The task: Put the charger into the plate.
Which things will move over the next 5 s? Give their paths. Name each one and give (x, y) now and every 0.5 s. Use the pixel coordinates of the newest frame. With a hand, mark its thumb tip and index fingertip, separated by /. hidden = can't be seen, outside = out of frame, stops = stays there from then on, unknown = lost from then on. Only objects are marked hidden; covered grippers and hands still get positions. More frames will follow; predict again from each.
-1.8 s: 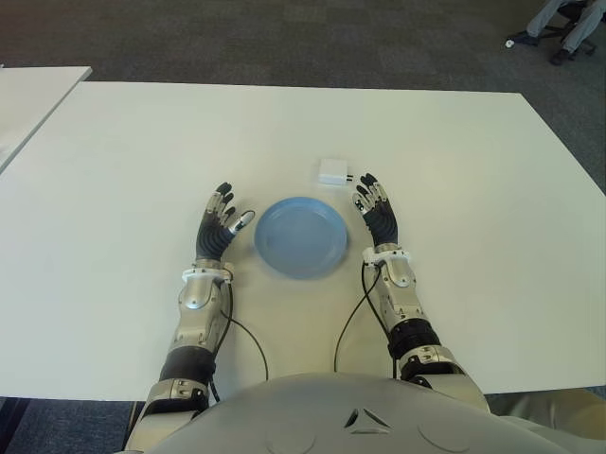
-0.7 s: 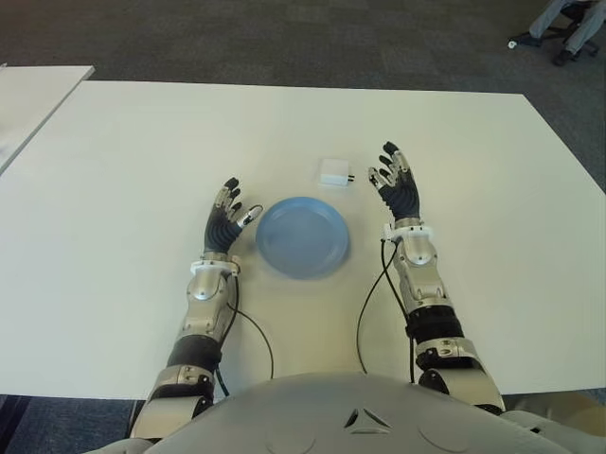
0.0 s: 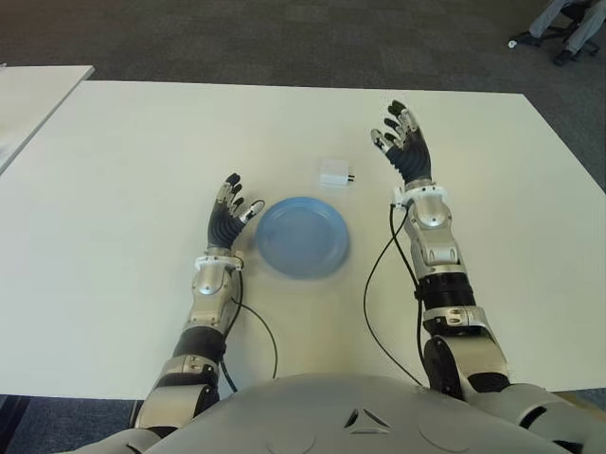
white charger: (334, 172) (334, 172) (334, 172) (334, 172) (334, 172) (334, 172) (334, 172) (334, 172) (334, 172) (337, 173) (348, 175)
left robot hand: (262, 201)/(236, 174) (263, 201)/(236, 173) (264, 200)/(237, 172) (264, 201)/(237, 173) (266, 203)/(239, 174) (267, 206)/(239, 176) (266, 209)/(238, 180) (263, 214)/(236, 184) (261, 219)/(236, 190) stops
right robot hand: (373, 131)/(395, 101) (368, 106)/(391, 73) (339, 108)/(361, 68) (324, 146)/(334, 104) (323, 148)/(333, 111) (321, 155)/(329, 120) (319, 168)/(327, 136) (322, 186)/(329, 155) (325, 192)/(330, 159) (332, 198)/(332, 160) (351, 204)/(342, 165)

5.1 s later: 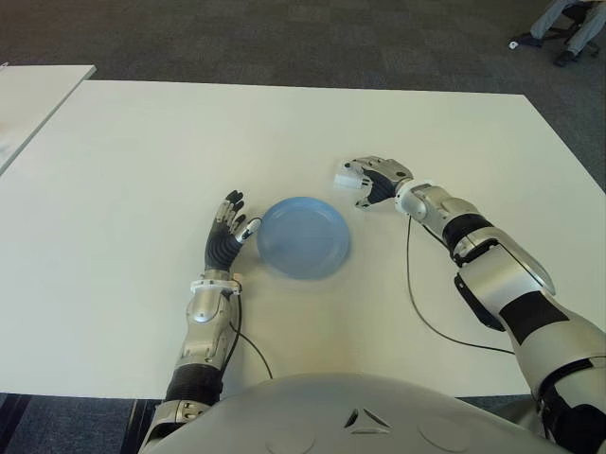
white charger: (350, 176) (366, 182) (381, 189) (381, 198) (373, 207) (371, 209) stops
left robot hand: (259, 219)/(236, 191) (260, 216)/(236, 187) (260, 212)/(236, 183) (260, 209)/(237, 181) (262, 207)/(237, 179) (263, 207)/(238, 179) (264, 207)/(240, 179) (265, 207)/(241, 179) (266, 204)/(241, 176) stops
right robot hand: (356, 205)/(345, 166) (383, 213)/(364, 172) (410, 220)/(383, 178) (413, 227)/(383, 186) (405, 236)/(374, 192) (392, 225)/(370, 181) (378, 209)/(367, 167) (365, 193)/(365, 152) (350, 206)/(353, 170) (346, 216)/(351, 183) (350, 228)/(357, 194)

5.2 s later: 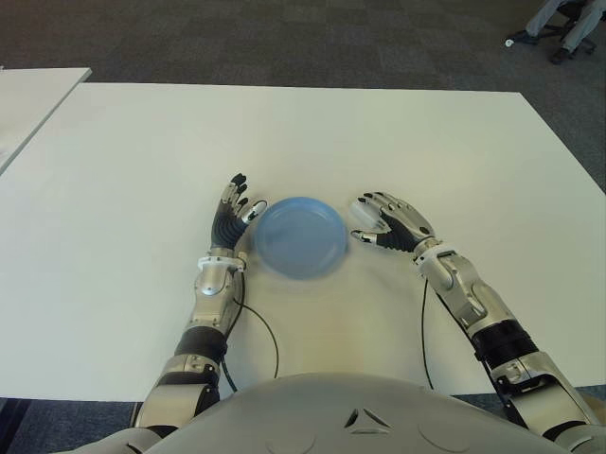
right robot hand: (351, 233)/(359, 199) (355, 231)/(362, 197) (359, 224)/(369, 189) (362, 211)/(375, 175) (364, 202)/(380, 165) (362, 196)/(380, 158) (356, 199)/(376, 165) (352, 208)/(372, 178) (349, 217)/(369, 189) stops

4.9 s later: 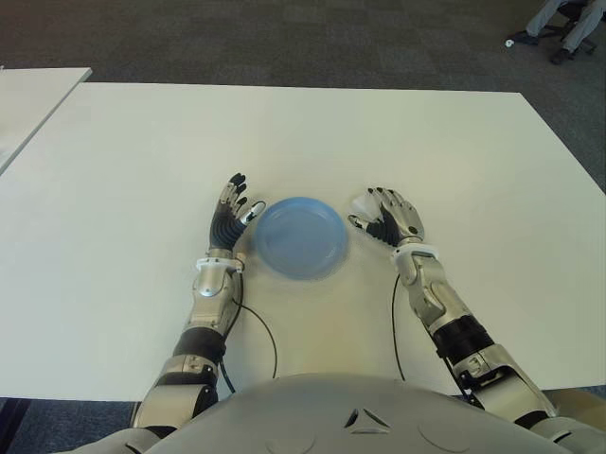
white charger: (369, 208) (370, 204) (369, 203) (370, 199) (370, 199) (369, 199) (374, 220) (374, 227) stops
right robot hand: (348, 217)/(368, 190) (352, 212)/(371, 186) (352, 211)/(371, 185) (352, 205)/(373, 180) (351, 202)/(371, 179) (348, 199)/(368, 180) (347, 198)/(369, 188) (347, 198)/(370, 192) (347, 201)/(371, 194) (355, 203)/(372, 184) (365, 205)/(374, 169)

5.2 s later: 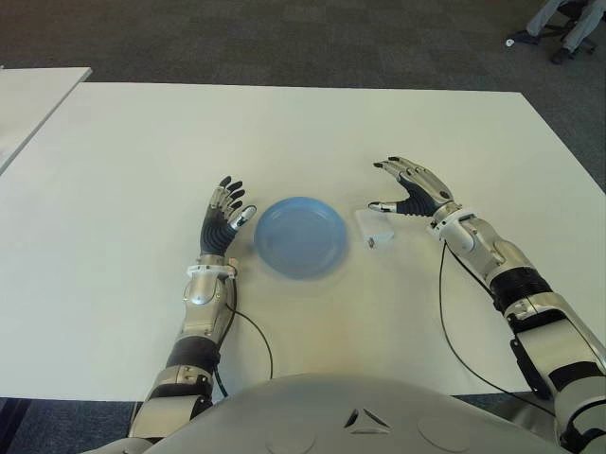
left robot hand: (255, 207)/(230, 177) (256, 208)/(232, 177) (256, 208)/(233, 177) (255, 208)/(233, 177) (253, 209)/(232, 177) (252, 210)/(231, 178) (249, 214)/(228, 182) (247, 218)/(227, 186) (245, 221)/(226, 188) (242, 222)/(225, 189) (240, 222)/(223, 189)
right robot hand: (368, 205)/(374, 165) (373, 212)/(372, 173) (380, 218)/(375, 181) (383, 224)/(375, 187) (383, 230)/(373, 192) (377, 231)/(368, 194) (372, 231)/(363, 197) (368, 235)/(359, 202) (366, 240)/(356, 208) (372, 246)/(358, 208) (381, 252)/(363, 207)

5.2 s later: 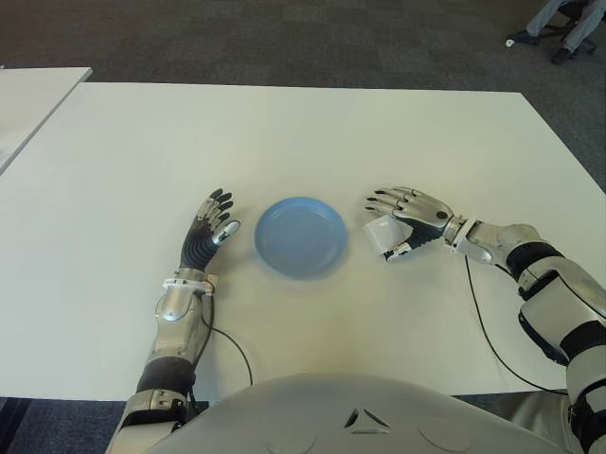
white charger: (384, 235) (387, 230) (387, 228) (389, 227) (392, 228) (392, 228) (392, 228) (390, 228) (385, 221) (372, 201) (365, 188)
left robot hand: (239, 222)/(222, 189) (238, 222)/(222, 190) (237, 223)/(221, 190) (237, 224)/(222, 191) (237, 223)/(230, 199) (238, 223)/(233, 201) (240, 222)/(234, 197) (241, 221)/(235, 196) stops
right robot hand: (384, 255)/(365, 207) (384, 251)/(370, 203) (383, 248)/(371, 201) (383, 249)/(372, 200) (383, 253)/(381, 206) (382, 254)/(383, 208) (381, 255)/(382, 208) (379, 255)/(381, 208) (375, 249)/(379, 202) (363, 230)/(368, 180) (356, 219)/(362, 166)

